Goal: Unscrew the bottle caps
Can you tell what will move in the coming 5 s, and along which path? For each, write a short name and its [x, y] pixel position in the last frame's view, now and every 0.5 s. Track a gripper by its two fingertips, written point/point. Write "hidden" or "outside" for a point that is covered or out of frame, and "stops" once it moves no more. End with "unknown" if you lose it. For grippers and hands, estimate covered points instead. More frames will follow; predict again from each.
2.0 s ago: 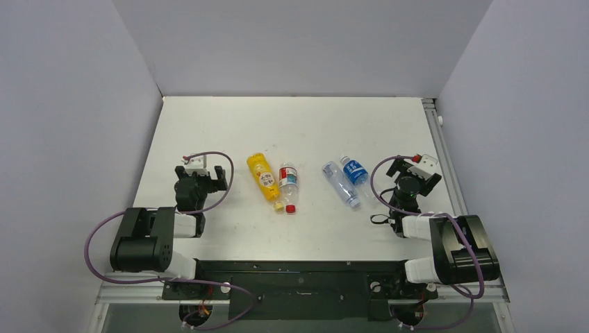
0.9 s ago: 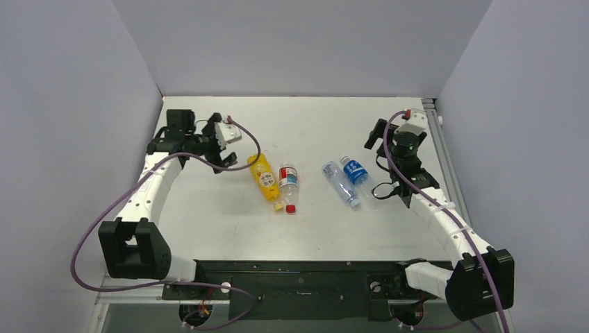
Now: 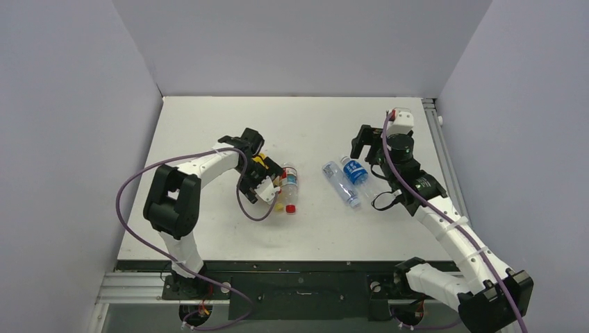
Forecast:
yellow juice bottle: [264, 179] [264, 179] [269, 158] [269, 149] [268, 150] [267, 157] [267, 155] [268, 152] [264, 154] stops
yellow bottle cap: [278, 206] [283, 200] [290, 158] hidden hidden hidden hidden hidden hidden [277, 124] hidden
robot's left gripper: [274, 176]/[258, 194] [266, 184]/[261, 190] [267, 156]/[268, 167] [270, 142]/[276, 152] [269, 141]/[275, 151] [266, 135]/[281, 160] [269, 146]/[283, 167] [273, 142]/[284, 156] [267, 146]/[279, 160] stops
robot's right gripper: [353, 140]/[378, 144] [331, 145]/[356, 146] [305, 123]/[330, 122] [282, 122]/[304, 119] [273, 117]/[279, 116] [269, 124]/[276, 123] [269, 125]/[276, 124] [271, 122]/[278, 121] [262, 126]/[269, 124] [256, 111]/[277, 109] [257, 119]/[272, 117]

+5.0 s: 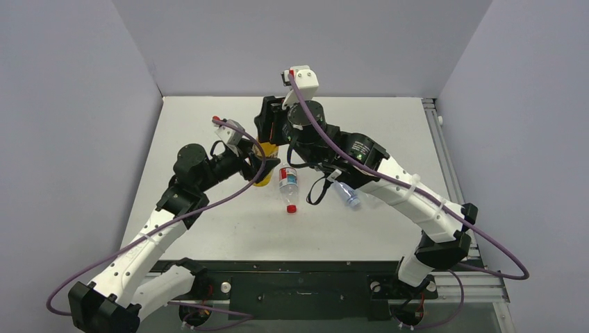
robot's left gripper: [267, 148]/[279, 159] [266, 146]/[278, 157] [271, 156]/[274, 169] [265, 142]/[272, 156] [260, 139]/[272, 152] [262, 142]/[273, 154] [277, 162]/[277, 178] [277, 156]/[281, 171] [263, 139]/[275, 152] [262, 139]/[274, 151] [279, 162]/[281, 177]
robot's right gripper: [256, 119]/[272, 117] [261, 116]/[268, 115] [254, 125]/[257, 120] [254, 114]/[280, 104] [248, 112]/[261, 109] [253, 109]/[260, 108] [250, 129]/[252, 124] [257, 119]/[276, 102] [249, 109]/[268, 105] [255, 107]/[263, 106] [257, 131]/[260, 126]

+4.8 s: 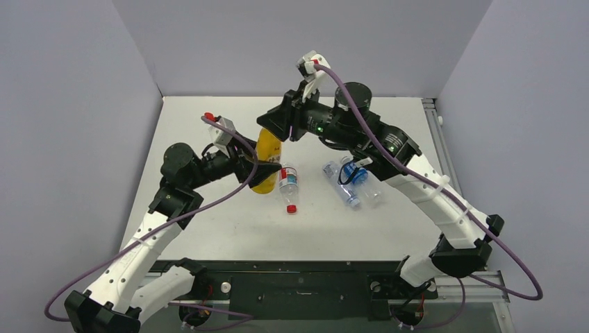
yellow juice bottle: [267, 159] [268, 172] [262, 158] [259, 148] [264, 155] [270, 171] [270, 174] [268, 160] [262, 153] [264, 159] [271, 170]
robot's left gripper: [274, 152]/[281, 165] [280, 170]/[280, 186] [270, 146]/[279, 159] [261, 139]/[273, 150] [267, 146]/[278, 157] [282, 167]/[283, 182] [284, 179]/[281, 195] [272, 147]/[281, 161] [264, 143]/[275, 156] [269, 149]/[278, 162] [283, 172]/[284, 187]
robot's right gripper: [257, 120]/[262, 116] [255, 139]/[258, 132] [256, 99]/[282, 92] [253, 108]/[265, 106] [259, 112]/[266, 110] [263, 134]/[265, 128] [268, 145]/[268, 136] [257, 104]/[284, 94] [256, 111]/[267, 108] [261, 116]/[267, 113] [260, 140]/[262, 134]

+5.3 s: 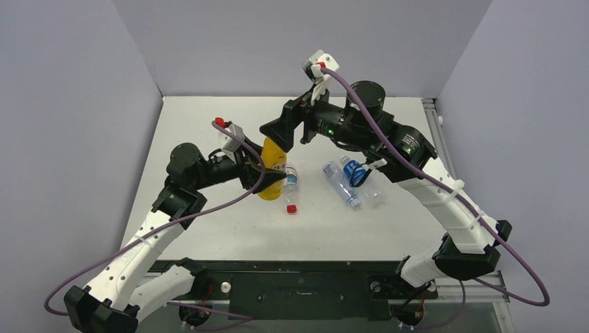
yellow juice bottle: [272, 166] [264, 149] [263, 148] [269, 165] [271, 167] [269, 156] [267, 153] [271, 162] [274, 169] [271, 162] [267, 157]
yellow bottle cap: hidden hidden hidden [276, 131] hidden hidden hidden hidden hidden [278, 211] [254, 228]
robot's left gripper: [280, 159]/[286, 173] [267, 142]/[278, 154] [265, 141]/[276, 152] [275, 152]/[282, 165] [285, 172]/[285, 187] [273, 148]/[282, 161] [270, 145]/[279, 158] [278, 155]/[284, 170] [287, 178]/[285, 193] [277, 149]/[284, 163] [272, 147]/[281, 161]
robot's right gripper: [260, 127]/[280, 110] [260, 100]/[281, 96] [257, 109]/[264, 108] [265, 119]/[270, 115] [268, 142]/[276, 125] [259, 110]/[287, 101] [261, 111]/[268, 109] [270, 123]/[275, 119] [272, 142]/[275, 135] [268, 116]/[296, 104] [261, 121]/[275, 115]

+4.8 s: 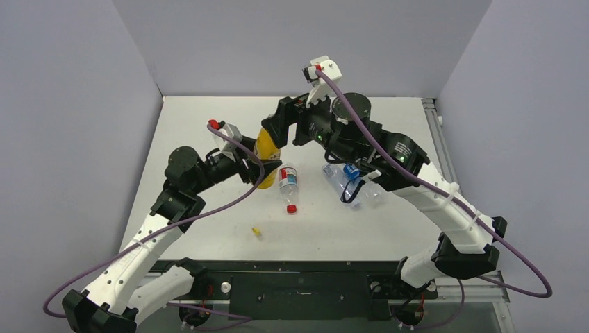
yellow juice bottle: [267, 155] [266, 159] [289, 135] [304, 120] stops
yellow bottle cap: [256, 231] [249, 221] [247, 216] stops
robot's left gripper: [272, 147]/[281, 160] [268, 148]/[281, 165] [250, 150]/[272, 167] [245, 159]/[267, 177] [248, 162]/[268, 180] [248, 161]/[268, 180] [247, 161]/[268, 180] [248, 158]/[268, 177] [247, 152]/[268, 171] [248, 155]/[268, 175] [251, 157]/[269, 180]
robot's right gripper: [263, 120]/[286, 112] [258, 123]/[264, 120] [286, 95]/[293, 93] [297, 91]/[303, 90] [300, 89]/[305, 90] [297, 92]/[304, 92] [289, 98]/[310, 97] [299, 101]/[322, 101] [278, 169]/[301, 164] [275, 191]/[294, 186] [281, 196]/[291, 192]

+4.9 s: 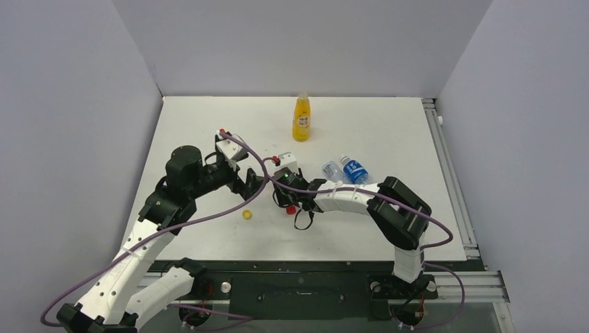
clear bottle with red label and red cap: [289, 187] [272, 186] [256, 186] [250, 189] [251, 177] [250, 160] [248, 156] [248, 156] [260, 162] [259, 163] [255, 155]
robot's left gripper: [250, 157]/[269, 179] [254, 164]/[262, 197] [261, 177]/[261, 203] [264, 181]/[263, 192] [259, 165]/[263, 178] [256, 151]/[265, 160] [256, 148]/[265, 156] [255, 146]/[264, 154] [272, 153]/[277, 162] [276, 155]/[280, 165] [263, 142]/[271, 151]
robot's right gripper: [281, 196]/[291, 193] [270, 185]/[279, 181] [258, 194]/[264, 189] [250, 200]/[260, 191] [259, 154]/[281, 144] [255, 130]/[278, 126] [252, 126]/[266, 125] [250, 127]/[257, 126] [251, 132]/[255, 128] [249, 134]/[267, 117] [253, 117]/[274, 113]

